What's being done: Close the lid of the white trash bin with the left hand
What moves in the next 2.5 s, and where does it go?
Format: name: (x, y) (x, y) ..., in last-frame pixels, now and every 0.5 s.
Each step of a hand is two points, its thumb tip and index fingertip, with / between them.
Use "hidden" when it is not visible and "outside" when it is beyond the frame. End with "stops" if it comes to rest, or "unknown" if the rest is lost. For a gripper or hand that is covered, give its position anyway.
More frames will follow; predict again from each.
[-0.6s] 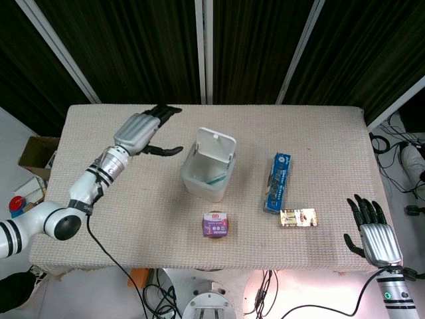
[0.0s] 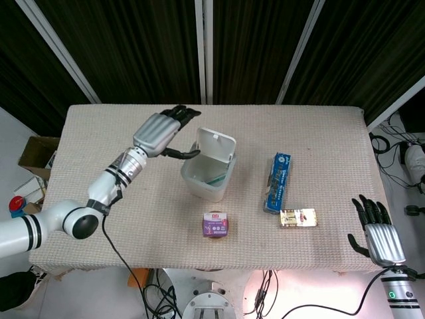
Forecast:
white trash bin lid: (216, 144) (216, 144) (213, 153) (210, 165) stops
left robot hand: (200, 152)/(201, 113) (223, 159)/(225, 122) (223, 176)/(226, 138) (215, 201)/(223, 164) (210, 202)/(216, 165) (147, 198)/(143, 157)

